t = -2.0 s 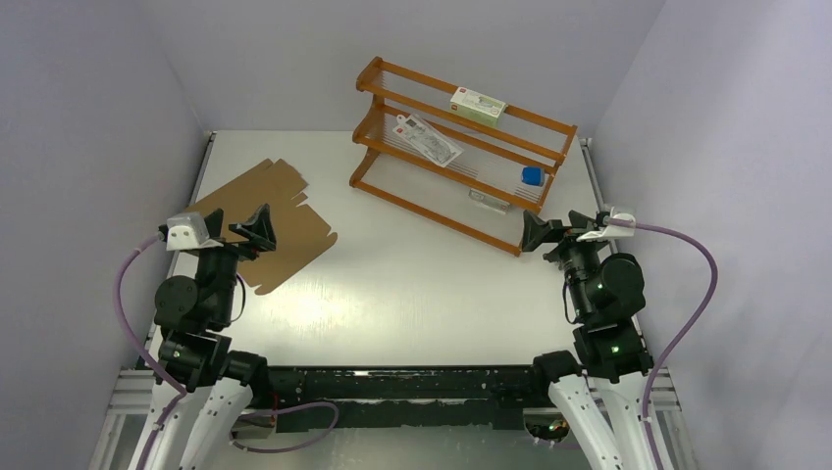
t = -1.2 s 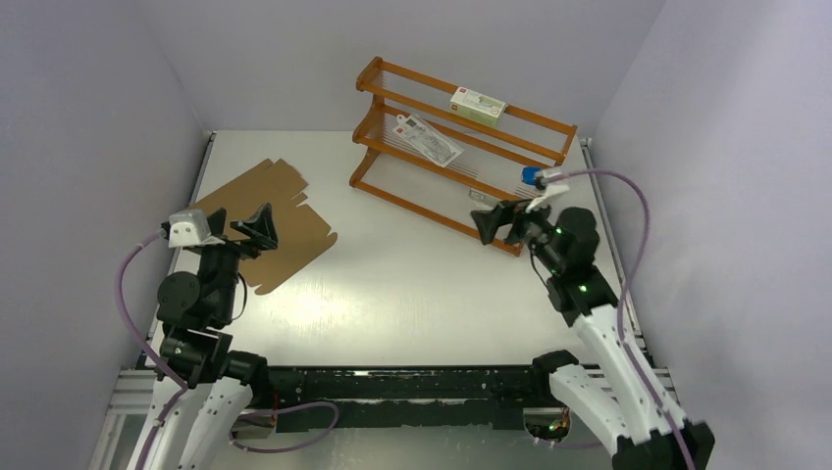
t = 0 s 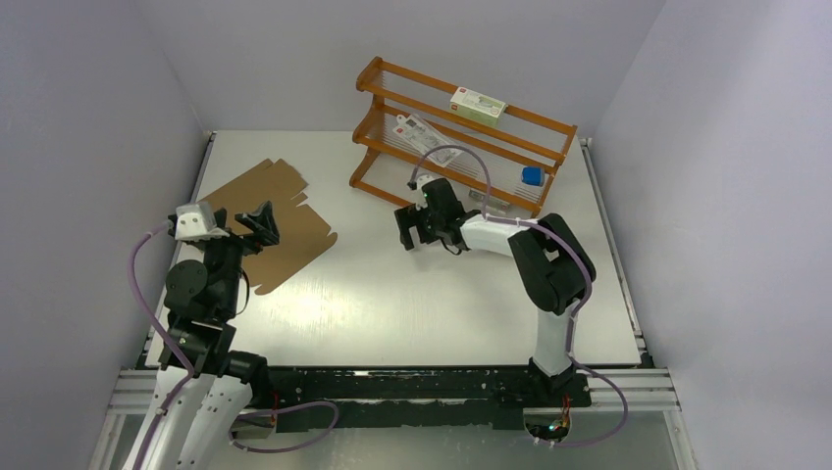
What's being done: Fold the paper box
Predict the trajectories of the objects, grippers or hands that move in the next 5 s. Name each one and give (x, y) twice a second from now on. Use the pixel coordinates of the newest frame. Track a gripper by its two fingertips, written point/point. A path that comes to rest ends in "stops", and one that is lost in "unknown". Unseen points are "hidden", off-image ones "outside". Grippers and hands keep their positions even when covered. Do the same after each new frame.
flat brown cardboard box blank: (261, 225) (261, 225) (261, 225) (261, 225) (261, 225) (261, 225) (261, 225) (260, 212) (257, 196) (257, 188) (261, 188)
orange wooden rack: (462, 153) (473, 134) (477, 126) stops
white and green carton: (477, 105) (490, 87) (495, 78) stops
flat clear plastic packet: (428, 140) (438, 125) (443, 118) stops
small blue block: (532, 175) (543, 152) (549, 138) stops
small grey-white carton: (489, 200) (500, 178) (507, 165) stops
robot's left gripper: (223, 207)/(265, 200) (225, 208)/(267, 199) (229, 209)/(270, 199) (261, 214)/(296, 200) (273, 188)/(306, 178) (280, 178)/(305, 174) (288, 179)/(305, 178) (301, 182)/(304, 182) (326, 199)/(326, 199) (311, 194)/(335, 189) (252, 206)/(280, 191)
robot's right gripper: (402, 239)/(431, 227) (428, 215)/(457, 210) (450, 204)/(481, 205) (417, 228)/(445, 222) (416, 230)/(443, 224) (414, 233)/(441, 228) (415, 234)/(442, 228) (414, 235)/(441, 228) (413, 228)/(439, 220) stops

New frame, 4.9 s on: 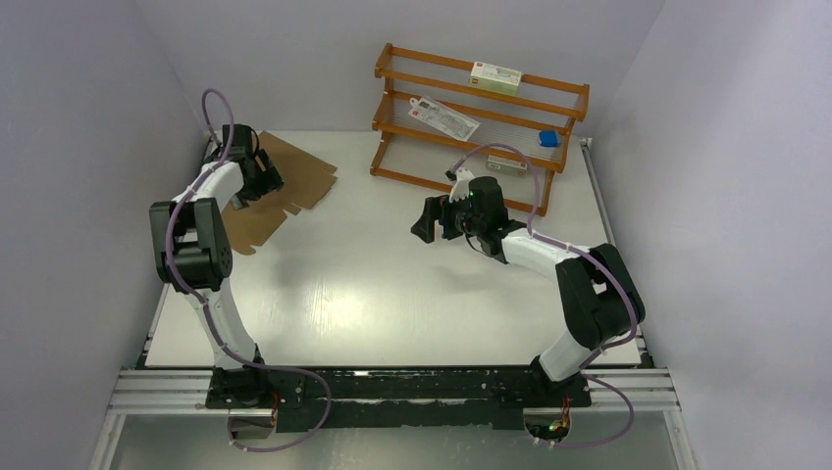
flat brown cardboard box blank: (261, 188) (261, 188) (270, 207) (292, 237) (309, 261) (309, 261) (309, 262) (326, 268) (360, 278) (389, 287) (390, 287)
robot's left gripper: (251, 205)/(278, 190) (262, 224)/(289, 209) (284, 238)/(312, 224) (336, 284)/(368, 276) (342, 253)/(374, 248) (277, 231)/(311, 220) (273, 232)/(307, 222) (272, 230)/(307, 221) (278, 229)/(312, 219) (302, 235)/(330, 224) (317, 229)/(339, 219)
robot's right gripper: (412, 229)/(438, 221) (412, 229)/(438, 221) (413, 227)/(439, 218) (415, 228)/(441, 220) (408, 233)/(434, 230) (379, 232)/(394, 236) (368, 228)/(376, 232) (380, 236)/(381, 237) (431, 239)/(432, 239) (450, 250)/(452, 251) (451, 237)/(456, 240)

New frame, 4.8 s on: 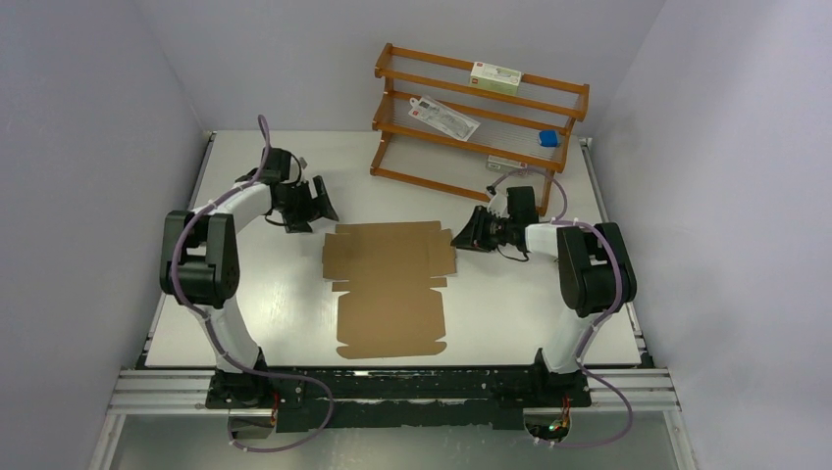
flat brown cardboard box blank: (389, 287) (391, 287) (394, 287) (400, 283) (403, 280) (406, 280) (409, 282) (406, 282) (404, 282) (409, 277) (411, 279)
robot's left gripper: (312, 230)/(337, 219) (326, 227)/(343, 219) (337, 228)/(347, 223) (339, 229)/(346, 225) (337, 231)/(348, 225) (347, 231)/(351, 229) (355, 226)/(355, 226) (366, 224)/(370, 223) (349, 226)/(362, 224) (351, 224)/(354, 223) (338, 236)/(354, 233)
robot's right gripper: (452, 243)/(457, 244) (445, 230)/(450, 233) (431, 227)/(437, 230) (431, 221)/(439, 225) (434, 218)/(442, 222) (433, 220)/(440, 223) (434, 221)/(441, 223) (433, 221)/(440, 223) (431, 221)/(441, 224) (436, 218)/(448, 222) (441, 220)/(452, 225)

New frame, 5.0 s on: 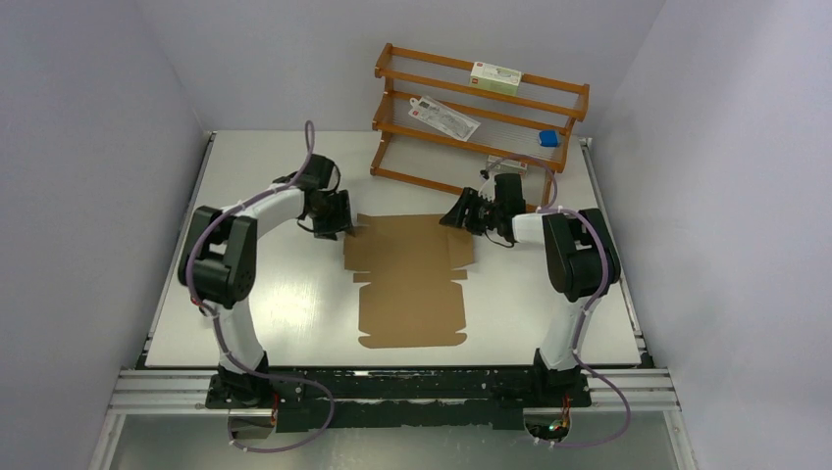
flat brown cardboard box blank: (411, 279) (407, 284) (404, 287) (402, 286) (402, 287) (401, 288) (394, 290) (389, 292) (386, 295) (383, 297) (380, 299)
robot's left gripper: (336, 238)/(353, 234) (332, 269)/(349, 262) (338, 270)/(350, 263) (339, 253)/(343, 250) (347, 249)/(347, 249) (358, 247)/(359, 247) (350, 246)/(350, 246) (322, 245)/(330, 244) (318, 237)/(336, 232) (330, 244)/(339, 241) (332, 246)/(335, 245)
robot's right gripper: (441, 222)/(452, 226) (439, 227)/(449, 232) (437, 230)/(447, 234) (437, 230)/(447, 234) (433, 231)/(442, 235) (427, 231)/(437, 234) (429, 230)/(441, 233) (437, 224)/(449, 229) (431, 221)/(443, 226) (425, 223)/(434, 226) (426, 227)/(430, 228)

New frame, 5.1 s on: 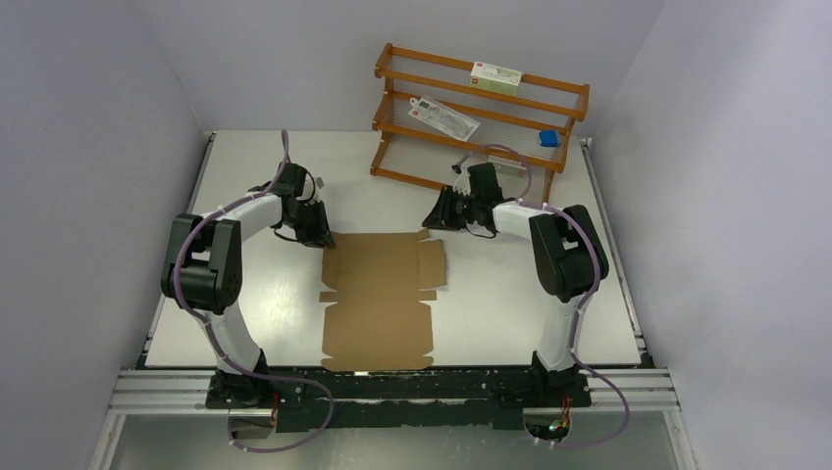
flat brown cardboard box blank: (380, 300) (381, 297) (383, 295) (387, 285) (386, 284) (383, 278) (382, 274) (382, 272) (383, 272) (387, 276) (391, 278)
robot's left gripper: (332, 247)/(335, 246) (332, 246)/(334, 246) (332, 241)/(334, 241) (338, 229)/(343, 227) (318, 237)/(335, 231) (312, 280)/(332, 271) (322, 278)/(339, 267) (328, 274)/(343, 262) (335, 272)/(338, 268) (342, 271)/(343, 271) (349, 272)/(352, 272)
robot's right gripper: (423, 224)/(427, 225) (405, 219)/(411, 219) (427, 216)/(442, 216) (448, 242)/(460, 247) (444, 247)/(450, 251) (443, 246)/(443, 247) (444, 239)/(445, 239) (446, 233)/(447, 233) (447, 236)/(448, 236) stops

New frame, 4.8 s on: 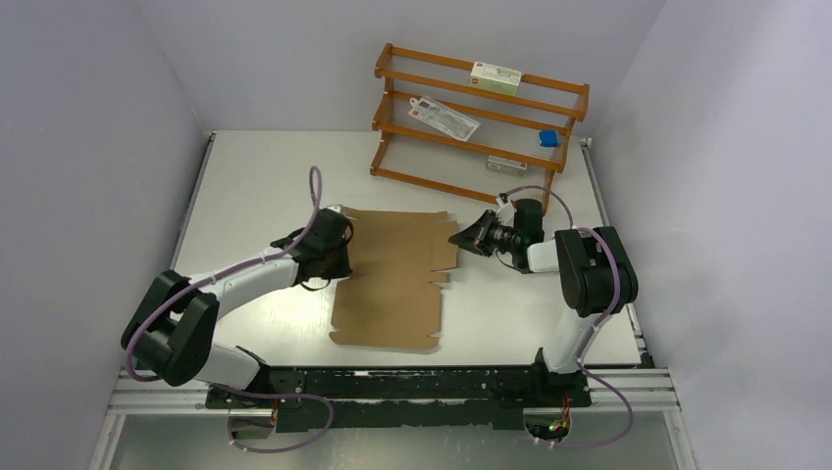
flat brown cardboard box blank: (391, 278) (390, 280) (388, 282) (388, 284) (388, 283) (390, 277) (397, 271) (404, 267) (406, 253) stops
robot's left gripper: (346, 270)/(347, 270) (350, 278)/(355, 278) (325, 244)/(342, 243) (314, 245)/(328, 240) (329, 249)/(333, 247) (326, 247)/(327, 247) (333, 244)/(333, 244) (337, 233)/(337, 233) (335, 221)/(335, 221) stops
robot's right gripper: (450, 239)/(450, 239) (449, 241)/(449, 241) (447, 241)/(448, 242) (446, 243)/(447, 243) (446, 242)/(446, 243) (445, 249)/(451, 254) (446, 256)/(455, 262) (447, 258)/(458, 266) (448, 259)/(459, 270) (446, 251)/(454, 263) (446, 246)/(450, 253)

